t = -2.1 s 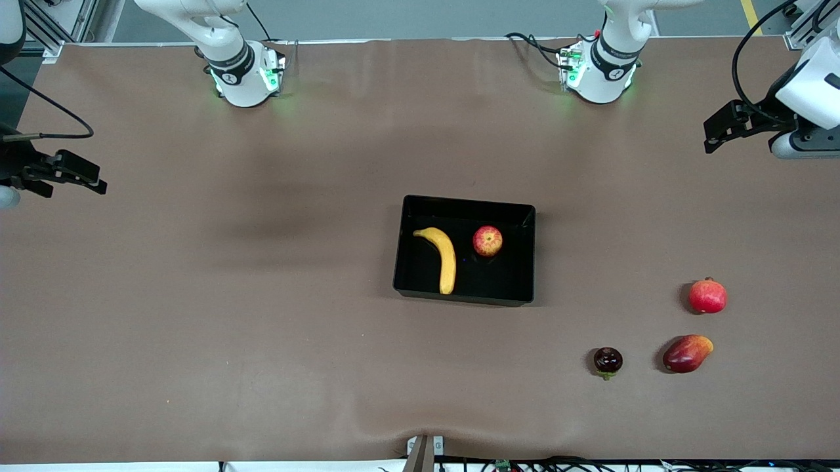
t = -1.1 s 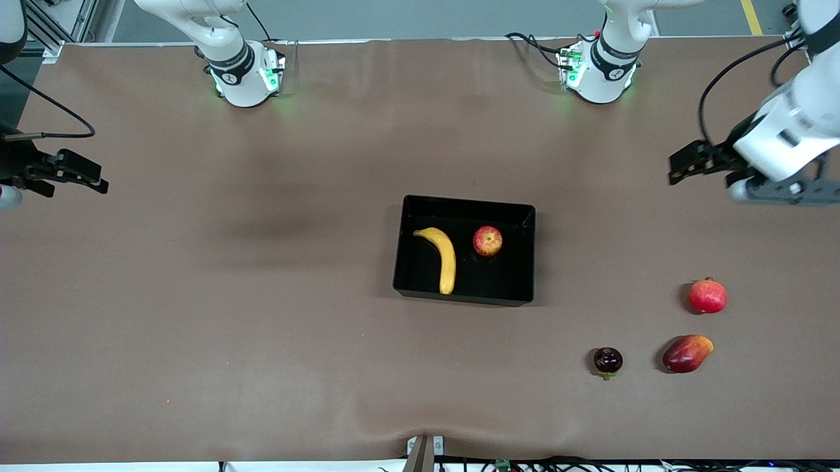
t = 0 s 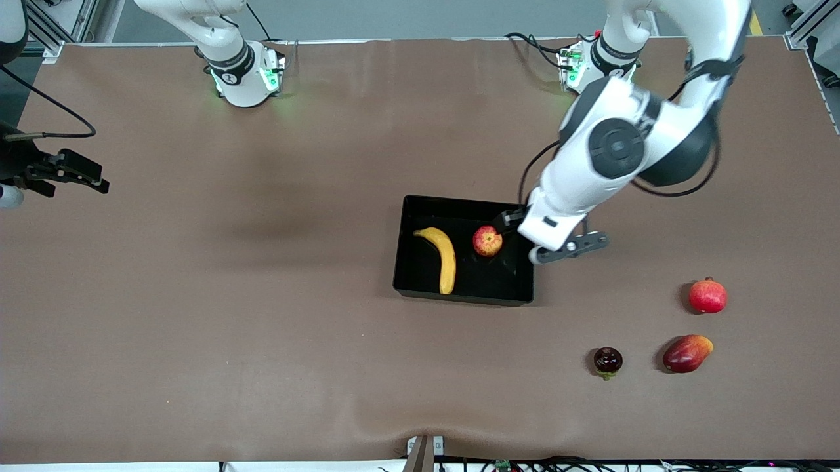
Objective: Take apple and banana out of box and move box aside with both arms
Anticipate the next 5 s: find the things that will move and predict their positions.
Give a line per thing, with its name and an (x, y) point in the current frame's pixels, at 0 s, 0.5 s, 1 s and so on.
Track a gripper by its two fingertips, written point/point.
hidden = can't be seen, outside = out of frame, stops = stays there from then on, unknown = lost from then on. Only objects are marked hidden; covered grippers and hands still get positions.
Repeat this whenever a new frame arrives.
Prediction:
red-yellow apple: (487, 241) hidden hidden hidden hidden hidden (620, 264) (626, 271) (633, 267) (657, 262) (668, 261)
robot's left gripper: (505, 230)/(545, 220) (477, 247)/(512, 233) (471, 245)/(503, 231) (468, 250)/(498, 237) (471, 250)/(496, 239) (530, 257)/(561, 247) (608, 269)/(638, 260) (604, 276)/(631, 269) (618, 270)/(646, 265) (641, 266)/(668, 261) (653, 264)/(681, 259)
robot's right gripper: (56, 192)/(106, 189) (57, 192)/(107, 189) (58, 192)/(108, 189) (58, 192)/(108, 189) (59, 193)/(109, 189) (79, 195)/(130, 188) (143, 220)/(191, 207) (204, 235)/(246, 219) (248, 232)/(290, 219) (295, 229)/(337, 218) (318, 238)/(358, 226)

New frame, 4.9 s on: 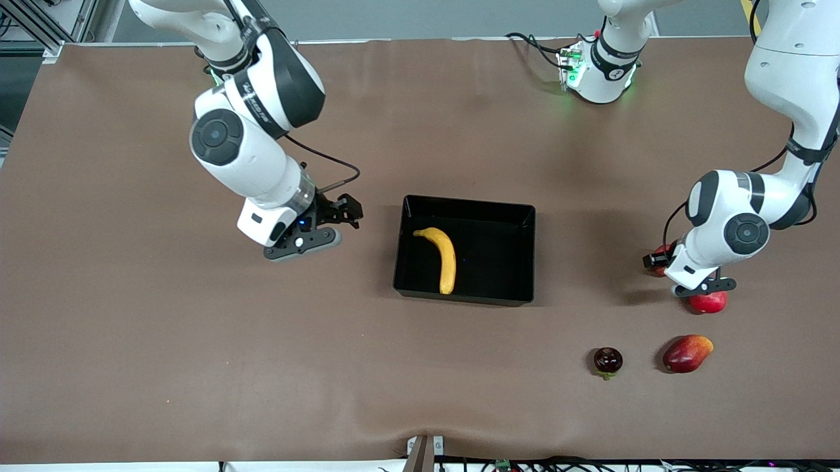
yellow banana: (441, 257) (441, 257) (441, 257) (441, 257) (441, 257) (441, 257) (438, 258) (430, 261) (449, 269) (494, 278) (591, 291)
robot's left gripper: (651, 264)/(678, 259) (644, 270)/(681, 264) (577, 265)/(615, 253) (507, 259)/(542, 244) (454, 262)/(490, 253) (424, 257)/(459, 258) (424, 254)/(446, 255) (426, 259)/(440, 259) (429, 266)/(445, 266) (494, 281)/(511, 278) (589, 292)/(603, 286)
robot's right gripper: (315, 237)/(355, 225) (332, 241)/(371, 229) (327, 248)/(367, 237) (312, 258)/(351, 251) (313, 258)/(352, 251) (316, 257)/(354, 250) (317, 259)/(355, 252) (316, 259)/(355, 252) (321, 259)/(359, 251) (335, 259)/(372, 250) (366, 257)/(401, 248)

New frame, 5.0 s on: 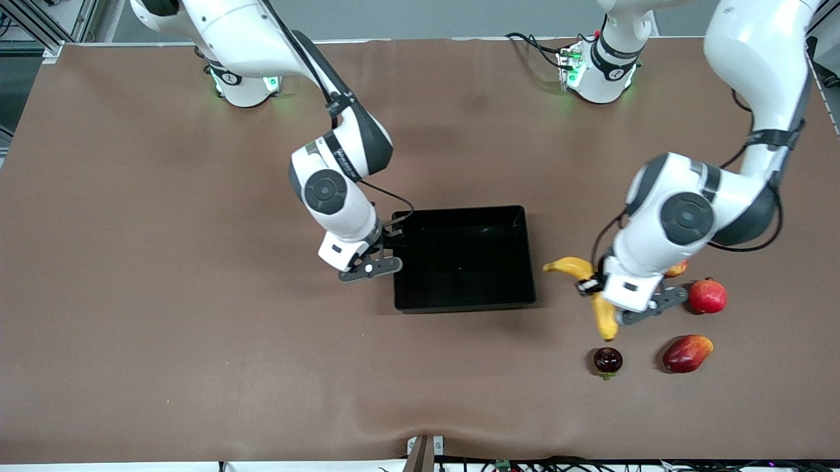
yellow banana: (591, 291) (618, 294) (623, 296) (627, 299) stops
black rectangular box: (465, 258) (465, 258) (465, 258) (467, 258) (455, 264) (432, 275) (386, 286) (294, 297) (240, 284) (191, 275) (185, 270)
robot's left gripper: (586, 292)/(601, 286) (612, 294)/(625, 287) (615, 296)/(627, 288) (622, 298)/(633, 292) (624, 304)/(638, 295) (622, 300)/(653, 284) (674, 269)/(719, 254) (709, 236)/(766, 226) (728, 192)/(793, 188) (708, 158)/(771, 157) (711, 151)/(773, 150)
robot's right gripper: (365, 257)/(401, 248) (371, 261)/(406, 253) (382, 258)/(414, 253) (393, 258)/(407, 256) (400, 258)/(401, 258) (394, 264)/(395, 264) (315, 271)/(317, 271) (227, 281)/(228, 282) (175, 274)/(177, 274) (127, 265)/(128, 265) (123, 263)/(124, 263)

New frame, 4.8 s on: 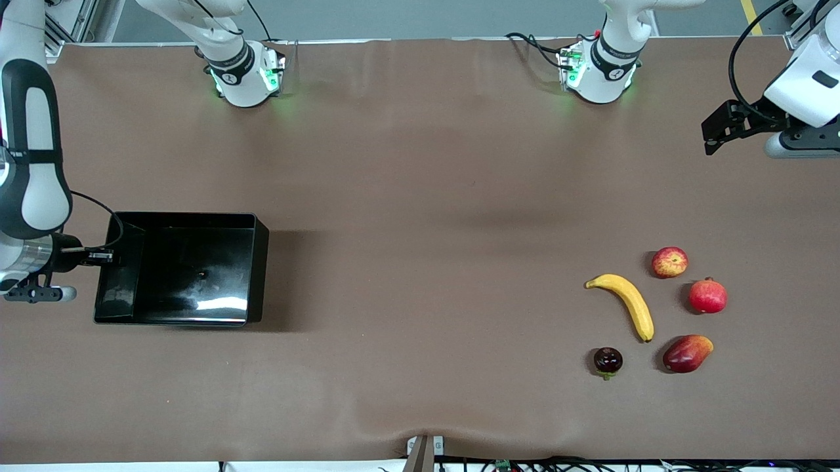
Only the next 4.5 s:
robot's left gripper: (709, 151)/(771, 150) (715, 149)/(778, 148) (720, 147)/(783, 147) (737, 149)/(801, 146) (741, 149)/(805, 146) (741, 148)/(805, 146) (735, 143)/(799, 140) (708, 141)/(769, 142) (707, 144)/(766, 145) (714, 143)/(774, 144)
robot's right gripper: (122, 261)/(123, 261) (132, 266)/(133, 266) (131, 269)/(133, 269) (125, 271)/(126, 271) (115, 273)/(131, 273) (87, 281)/(123, 280) (49, 279)/(95, 274) (46, 233)/(98, 228) (47, 183)/(99, 180) (54, 176)/(106, 173)

